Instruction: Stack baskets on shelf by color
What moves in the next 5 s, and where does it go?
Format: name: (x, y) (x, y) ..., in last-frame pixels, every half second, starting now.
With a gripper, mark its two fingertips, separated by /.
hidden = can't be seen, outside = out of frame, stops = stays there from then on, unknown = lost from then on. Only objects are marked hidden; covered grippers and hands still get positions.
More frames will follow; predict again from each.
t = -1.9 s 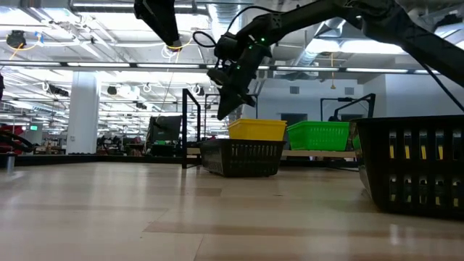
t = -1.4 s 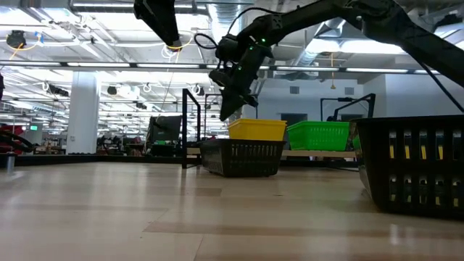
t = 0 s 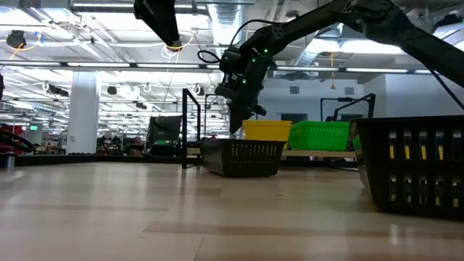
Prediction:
black slotted basket: (243, 157) (243, 157) (243, 157) (243, 157) (243, 157) (243, 157) (235, 154) (230, 96) (224, 80) (218, 93) (216, 109)
robot's left gripper: (171, 46)/(176, 41) (173, 45)/(177, 43) (205, 49)/(204, 46) (210, 50)/(200, 43) (224, 124)/(203, 133) (226, 146)/(210, 155) (214, 151)/(213, 151) (237, 83)/(237, 83) (230, 61)/(230, 61) (231, 72)/(231, 72) (229, 94)/(229, 94)
robot's right gripper: (230, 131)/(230, 131) (217, 81)/(217, 81) outside outside outside outside outside outside outside outside outside

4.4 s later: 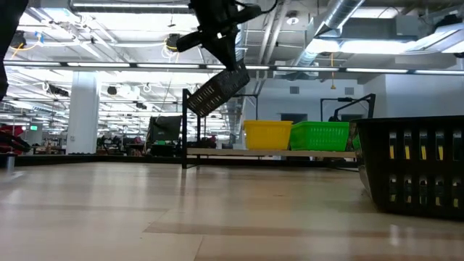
black slotted basket: (218, 90) (217, 104) (213, 128) (214, 128) (214, 129) (213, 132) (212, 135) stops
robot's left gripper: (233, 70)/(233, 70) (231, 84)/(231, 84) (231, 120)/(231, 120) (233, 114)/(233, 114) (233, 115)/(233, 115) (234, 113)/(244, 110) (255, 51)/(265, 43) outside outside outside outside

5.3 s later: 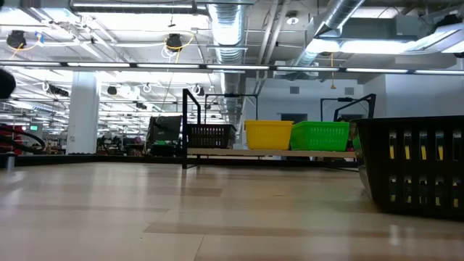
black slotted basket: hidden (52, 159) (100, 128) (181, 78) (261, 28) (252, 52) (243, 77) (233, 102) (225, 104) stops
robot's left gripper: outside outside (156, 175)/(156, 175) (230, 129)/(230, 129) (232, 49)/(232, 49) (209, 73)/(209, 73) (227, 82)/(227, 82) (213, 109)/(213, 109) (201, 111)/(201, 111) stops

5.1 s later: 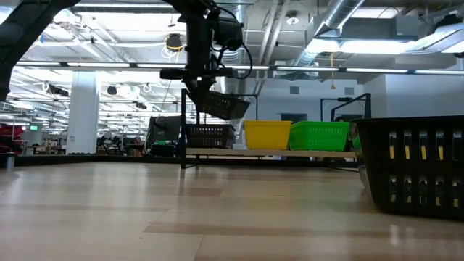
black slotted basket: (221, 104) (221, 100) (221, 95) (225, 91) (235, 88) (228, 99) (223, 108) (220, 111) (216, 112) stops
yellow basket: (267, 135) (267, 135) (267, 135) (267, 135) (267, 135) (267, 135) (266, 135) (263, 135) (259, 134) stops
wooden shelf with black frame: (276, 136) (276, 136) (276, 136) (276, 136) (276, 136) (276, 136) (273, 136) (269, 136) (265, 136) stops
robot's left gripper: (200, 110)/(200, 110) (198, 97)/(198, 97) (197, 97)/(197, 97) (199, 97)/(199, 97) (212, 95)/(212, 95) (203, 103)/(203, 103) (199, 114)/(199, 114) (200, 117)/(200, 117) (191, 116)/(191, 116) stops

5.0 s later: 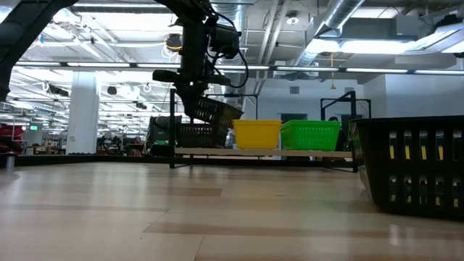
black slotted basket: (215, 112) (212, 112) (203, 121) (196, 133) stops
robot's left gripper: (188, 115)/(188, 115) (185, 114)/(191, 115) (183, 105)/(191, 107) (205, 77)/(212, 77) (204, 49)/(205, 49) (234, 37)/(234, 37) (268, 72)/(268, 72) (233, 51)/(233, 51) outside outside outside
robot's right gripper: outside outside outside outside outside outside outside outside outside (439, 6)/(444, 9) outside

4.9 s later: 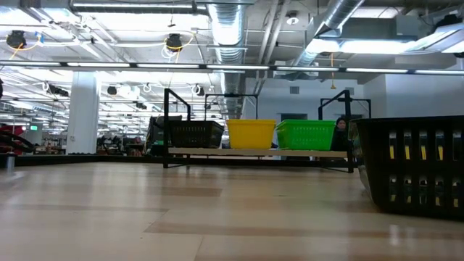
green basket: hidden hidden hidden hidden hidden hidden hidden (331, 28) (301, 61) (297, 90) (299, 107)
robot's right gripper: outside outside outside outside outside outside outside (301, 4)/(301, 4) (277, 40)/(277, 40) (279, 87)/(279, 87) (294, 94)/(294, 94)

